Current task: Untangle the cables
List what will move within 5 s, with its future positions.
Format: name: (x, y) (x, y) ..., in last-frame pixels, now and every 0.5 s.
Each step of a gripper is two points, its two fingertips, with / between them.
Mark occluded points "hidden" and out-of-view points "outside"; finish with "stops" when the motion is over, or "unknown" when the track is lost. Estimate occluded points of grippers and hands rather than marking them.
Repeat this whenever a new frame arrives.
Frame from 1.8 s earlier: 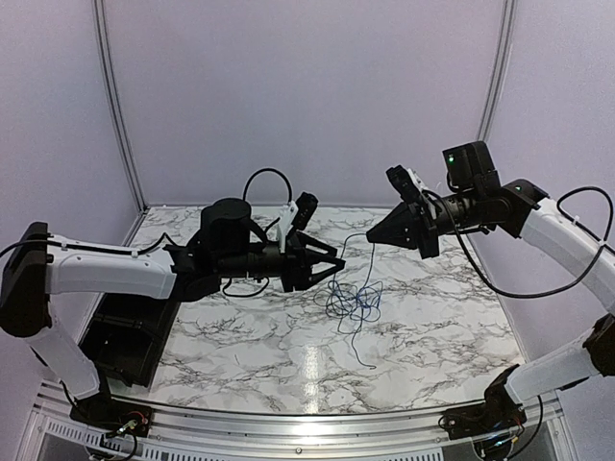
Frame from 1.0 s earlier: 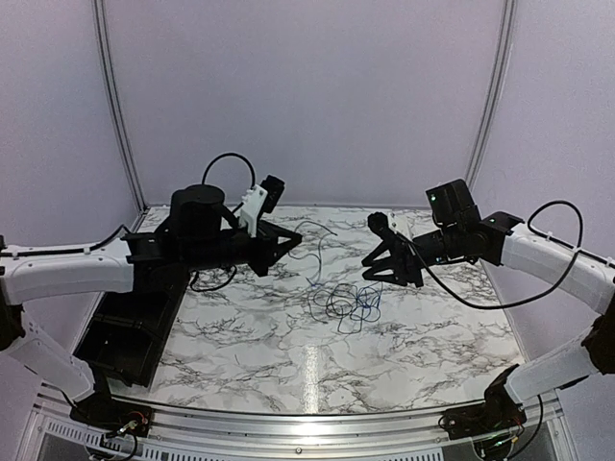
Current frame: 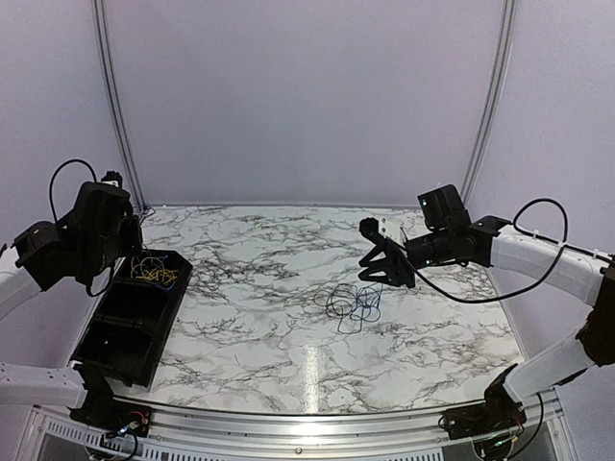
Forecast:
blue cable: (152, 254) (128, 283) (137, 301) (144, 309) stops
robot's left gripper: (127, 227)/(128, 227) (106, 248)/(107, 248) (122, 279)/(122, 279) (129, 308)/(130, 308) (126, 296)/(126, 296) (123, 302)/(124, 302) (123, 296)/(123, 295) (107, 298)/(122, 275) (120, 270)/(142, 257) (211, 244)/(249, 250) (206, 203)/(253, 209)
robot's right gripper: (360, 277)/(361, 265) (360, 277)/(361, 266) (360, 279)/(361, 267) (360, 281)/(360, 269) (359, 282)/(360, 270) (359, 282)/(360, 270) (359, 283)/(359, 271) (359, 284)/(359, 272) (358, 285)/(359, 274) (375, 275)/(379, 267) (385, 281)/(392, 276)

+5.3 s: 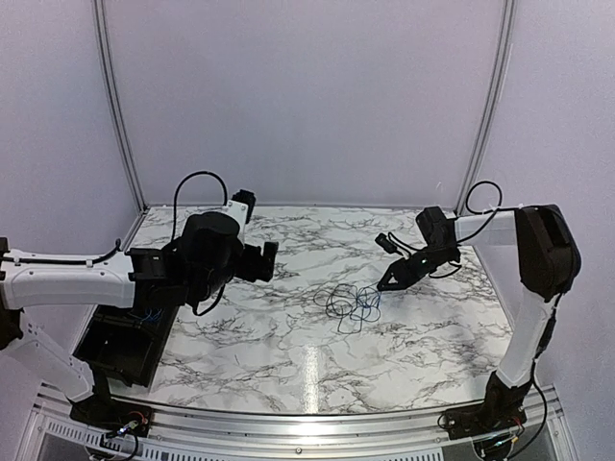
blue cable: (363, 303) (364, 290) (367, 267) (369, 257) (367, 252) (397, 195) (381, 199) (360, 236) (352, 263) (345, 262) (333, 264)
black cable: (343, 305) (344, 305) (343, 302) (345, 307) (343, 311) (355, 325) (359, 333) stops
black cable: (341, 303) (342, 303) (342, 301) (344, 307) (342, 314) (353, 330) (359, 341) stops
robot's left gripper: (236, 234)/(278, 247) (294, 276)/(329, 302) (309, 280)/(348, 308) (342, 248)/(377, 263) (339, 225)/(358, 225) (352, 264)/(368, 265) (323, 289)/(348, 296) (281, 267)/(312, 275) (307, 273)/(334, 289) (335, 256)/(356, 267) (351, 264)/(352, 265)
robot's right gripper: (379, 288)/(384, 285) (373, 281)/(373, 281) (383, 228)/(383, 228) (385, 218)/(385, 218) (383, 223)/(383, 223) (410, 130)/(410, 130) (402, 138)/(402, 138) (380, 204)/(380, 204) (360, 219)/(360, 219) (365, 211)/(365, 211) (366, 217)/(366, 217)

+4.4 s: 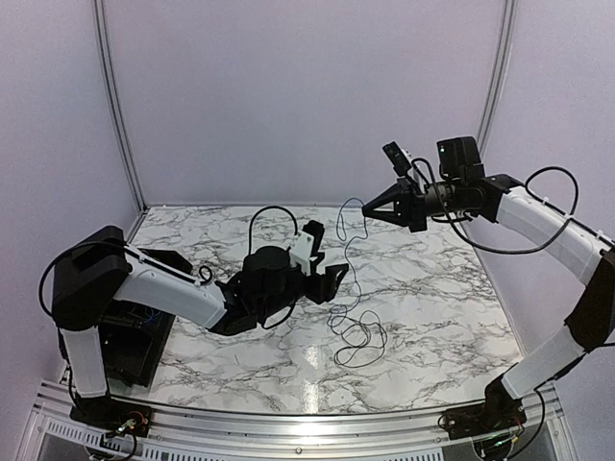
blue cable: (348, 262) (336, 263) (324, 264) (285, 265) (199, 270) (137, 284) (132, 295) (133, 297) (132, 296) (132, 290) (135, 284)
robot's left gripper: (324, 257)/(348, 268) (357, 266)/(360, 267) (322, 267)/(322, 267) (296, 244)/(296, 244) (199, 237)/(199, 237) (130, 246)/(130, 246) (133, 265)/(133, 265) (144, 250)/(144, 250) (133, 268)/(133, 268) (135, 242)/(135, 242) (140, 254)/(140, 254)
robot's right gripper: (363, 212)/(363, 212) (365, 216)/(365, 216) (365, 228)/(365, 228) (354, 252)/(356, 246) (355, 254)/(358, 248) (356, 255)/(358, 250) (356, 256)/(358, 250) (357, 257)/(359, 251) stops

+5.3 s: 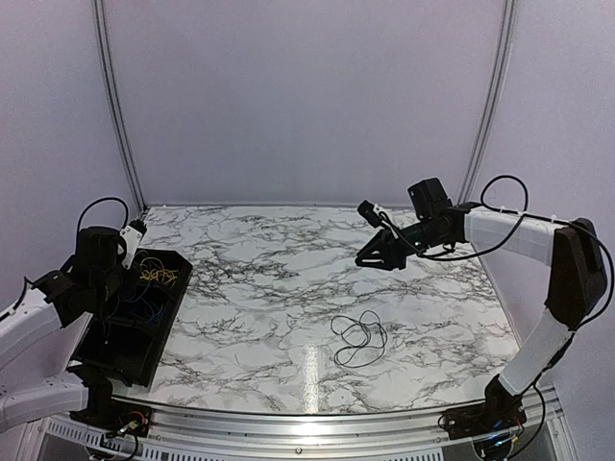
blue cable: (131, 295) (132, 278) (137, 294) (131, 300) (133, 303) (137, 303) (140, 303) (139, 304) (136, 308) stops
robot's left gripper: (127, 260)/(127, 260) (130, 238)/(130, 238) (140, 256)/(140, 256) (127, 274)/(127, 274) (128, 291)/(130, 294) (122, 268)/(135, 278) (134, 251)/(148, 256) (156, 278)/(157, 278) (149, 284)/(150, 285) (189, 212)/(211, 221) (213, 208)/(249, 218)
robot's right gripper: (357, 263)/(359, 257) (357, 263)/(359, 258) (357, 264)/(359, 258) (357, 267)/(359, 261) (357, 266)/(359, 261) (357, 266)/(358, 260) (355, 268)/(357, 262) (356, 269)/(358, 263) (355, 268)/(357, 263) (357, 272)/(359, 264) (366, 322)/(367, 303)

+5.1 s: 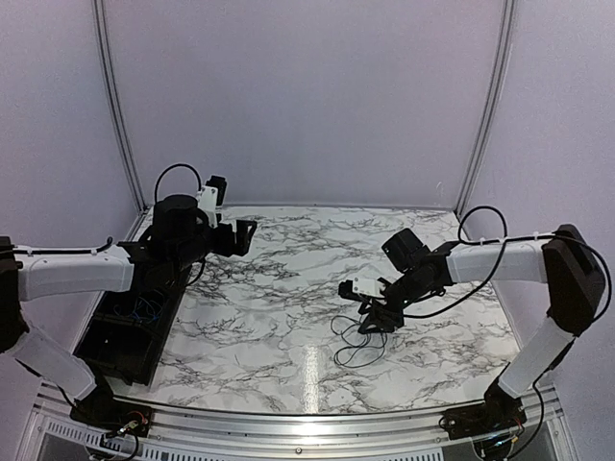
black cable: (358, 334) (356, 318) (351, 290) (354, 283) (373, 252) (392, 221) (390, 220) (381, 229) (372, 238) (306, 270) (210, 314)
black cable: (359, 343) (357, 329) (352, 303) stops
robot's left gripper: (220, 217)/(255, 225) (217, 221)/(245, 221) (302, 261)/(322, 285) (335, 258)/(358, 276) (357, 271)/(361, 274) (345, 299)/(347, 301) (314, 293)/(329, 304) (355, 275)/(378, 290) (380, 280)/(388, 286) (349, 283)/(349, 283) (247, 266)/(247, 266)
robot's right gripper: (360, 331)/(361, 313) (354, 310)/(354, 310) (343, 232)/(343, 232) (338, 237)/(338, 237) (357, 165)/(357, 165) (395, 98)/(395, 98) (373, 161)/(373, 161) (368, 167)/(368, 166) (367, 169)/(367, 169) (366, 208)/(369, 204) (354, 261)/(358, 257)

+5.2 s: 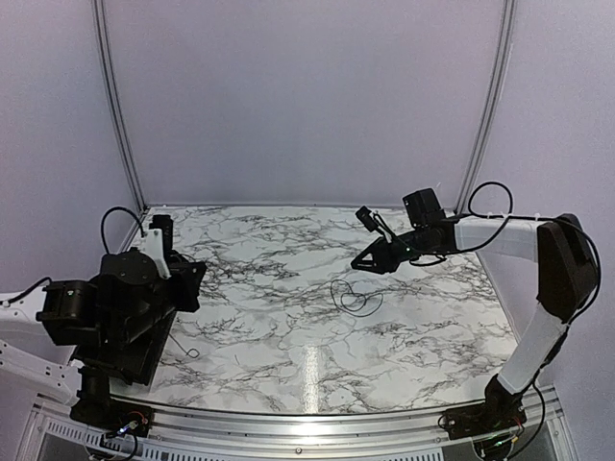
black cable: (175, 329) (133, 344) (134, 346) (141, 351) (148, 359) (147, 360) (149, 359) (155, 358) stops
robot's left gripper: (204, 267)/(204, 267) (139, 280)/(140, 280) (128, 286)/(128, 285) (159, 293)/(159, 293) (141, 300)/(141, 300) (124, 307)/(125, 307) (128, 321)/(128, 321) (124, 311)/(141, 303) (156, 311)/(175, 310) (164, 333)/(181, 332) (164, 339)/(178, 339)

